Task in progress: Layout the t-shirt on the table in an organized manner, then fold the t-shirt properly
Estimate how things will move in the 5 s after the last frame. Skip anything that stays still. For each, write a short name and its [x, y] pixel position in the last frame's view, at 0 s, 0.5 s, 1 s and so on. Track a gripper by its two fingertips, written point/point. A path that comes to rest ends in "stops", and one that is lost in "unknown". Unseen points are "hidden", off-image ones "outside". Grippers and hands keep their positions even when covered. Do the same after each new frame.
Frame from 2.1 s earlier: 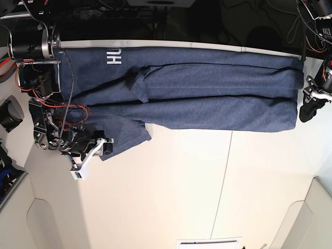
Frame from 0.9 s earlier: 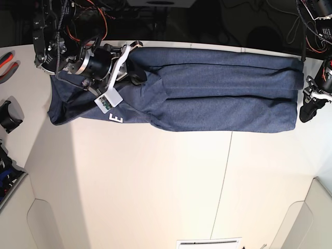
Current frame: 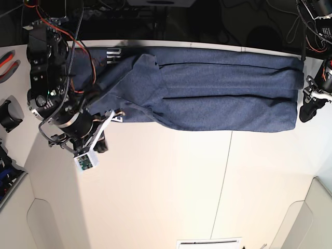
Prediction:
navy blue t-shirt: [175, 88] [175, 88] [175, 88] [175, 88] [175, 88] [175, 88] [174, 88] [172, 88] [162, 88] [137, 89] [126, 88]
robot's left gripper: [307, 117]/[303, 120] [307, 118]/[304, 120] [308, 118]/[304, 120] [327, 112]/[323, 116] [306, 79]/[302, 87] [309, 74]/[303, 83] [288, 96]/[282, 104] [289, 107]/[289, 108] [255, 117]/[255, 117] [187, 120]/[187, 121] [166, 123]/[166, 123]
robot's right gripper: [103, 149]/[103, 149] [94, 100]/[94, 100] [76, 76]/[75, 76] [65, 79]/[65, 79] [68, 80]/[68, 80] [69, 81]/[68, 81] [69, 81]/[68, 81] [69, 82]/[69, 82] stops

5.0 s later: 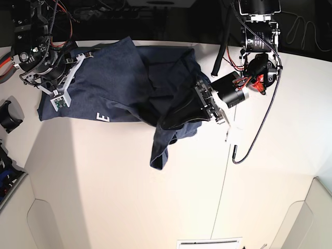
navy blue t-shirt: [126, 88] [124, 88] [127, 89] [131, 90] [136, 91] [138, 91] [137, 91] [136, 89] [129, 86] [125, 85] [123, 85]
robot's left gripper: [166, 123]/[166, 123] [167, 116]/[167, 116] [183, 125]/[182, 124] [204, 137]/[204, 136] [204, 137]/[204, 136] [204, 137]/[203, 136] [206, 136]/[206, 135] [205, 123]/[204, 123] [152, 103]/[151, 103] [135, 97]/[134, 97] [120, 100]/[119, 100]
robot's right gripper: [69, 84]/[69, 84] [76, 84]/[76, 84] [129, 99]/[128, 99] [162, 100]/[162, 100] [198, 93]/[198, 93] [209, 87]/[209, 87] [178, 105]/[178, 105] [101, 137]/[100, 137] [54, 143]/[53, 143] stops

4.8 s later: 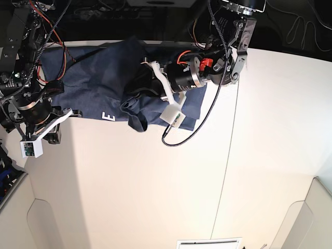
navy blue t-shirt: [125, 85] [120, 85] [117, 84] [117, 84] [117, 84] stops
robot's left gripper: [128, 92]/[127, 91] [108, 91]/[107, 91] [81, 94]/[73, 82] [140, 107]/[140, 107] [145, 84]/[144, 84] [148, 61]/[148, 61] [177, 89]/[176, 88] [139, 47]/[139, 47] [147, 66]/[147, 66] stops
robot's right gripper: [56, 143]/[56, 143] [63, 138]/[63, 138] [71, 137]/[71, 137] [115, 127]/[115, 128] [130, 88]/[130, 88] [127, 107]/[127, 107] [126, 101]/[126, 101] [126, 102]/[126, 102] [121, 141]/[107, 145] [119, 124]/[106, 126] [116, 117]/[116, 117]

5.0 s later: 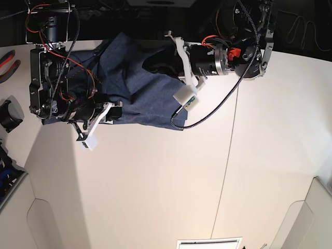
navy blue t-shirt: [115, 86] [114, 91] [112, 96] [111, 100] [111, 100] [111, 100] [111, 100] [111, 100] [118, 102] [135, 107] [152, 108]
robot's left gripper: [147, 68]/[147, 67] [147, 68]/[147, 67] [148, 67]/[148, 67] [148, 67]/[148, 67] [148, 71]/[147, 71] [151, 73]/[150, 73] [150, 77]/[150, 76] [149, 90]/[149, 89] [168, 86]/[168, 86] stops
robot's right gripper: [116, 117]/[116, 117] [108, 151]/[108, 151] [107, 161]/[96, 163] [54, 183]/[49, 183] [24, 122]/[15, 116] [41, 102]/[32, 96] [52, 102]/[44, 95] [50, 94]/[50, 93] [51, 117]/[50, 117] [121, 138]/[120, 138] [171, 120]/[170, 120]

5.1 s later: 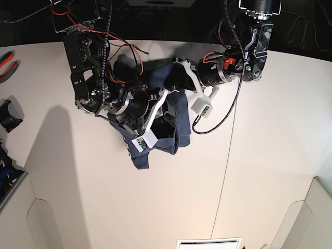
navy blue t-shirt: [153, 108] [155, 108] [161, 110] [159, 110] [156, 109] stops
robot's left gripper: [169, 87]/[169, 86] [166, 93]/[165, 93] [166, 91]/[165, 91] [166, 94]/[165, 94] [163, 105]/[162, 105] [190, 128]/[190, 128] [156, 137]/[156, 137] [150, 118]/[150, 118] [166, 100]/[166, 100] [193, 95]/[193, 95] [154, 117]/[151, 113]
robot's right gripper: [170, 120]/[168, 120] [179, 119]/[177, 120] [199, 122]/[191, 125] [231, 139]/[222, 144] [229, 151]/[220, 159] [142, 188]/[131, 190] [99, 157]/[99, 157] [129, 159]/[128, 159] [145, 152]/[145, 152] [145, 137]/[145, 137] [144, 147]/[144, 147]

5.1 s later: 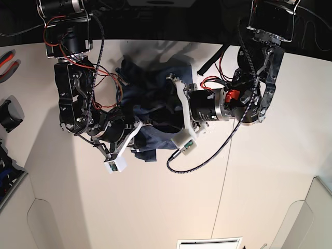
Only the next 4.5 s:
navy blue t-shirt: [156, 107] [156, 108] [157, 108] [160, 108] [162, 108] [164, 108] [163, 109] [163, 110] [165, 122] [166, 126]
robot's left gripper: [155, 119]/[145, 107] [161, 106]/[151, 95] [171, 80]/[171, 80] [187, 79]/[186, 79] [199, 88]/[196, 84] [197, 130]/[197, 130] [171, 83]/[170, 83] [193, 95]/[192, 95] [201, 131]/[201, 131] [211, 190]/[211, 190]
robot's right gripper: [143, 146]/[143, 147] [143, 146]/[143, 146] [141, 146]/[141, 146] [141, 146]/[141, 146] [141, 145]/[141, 146] [141, 145]/[141, 145] [141, 144]/[141, 144] [134, 137]/[134, 137] [131, 128]/[131, 128] [142, 165]/[142, 165]

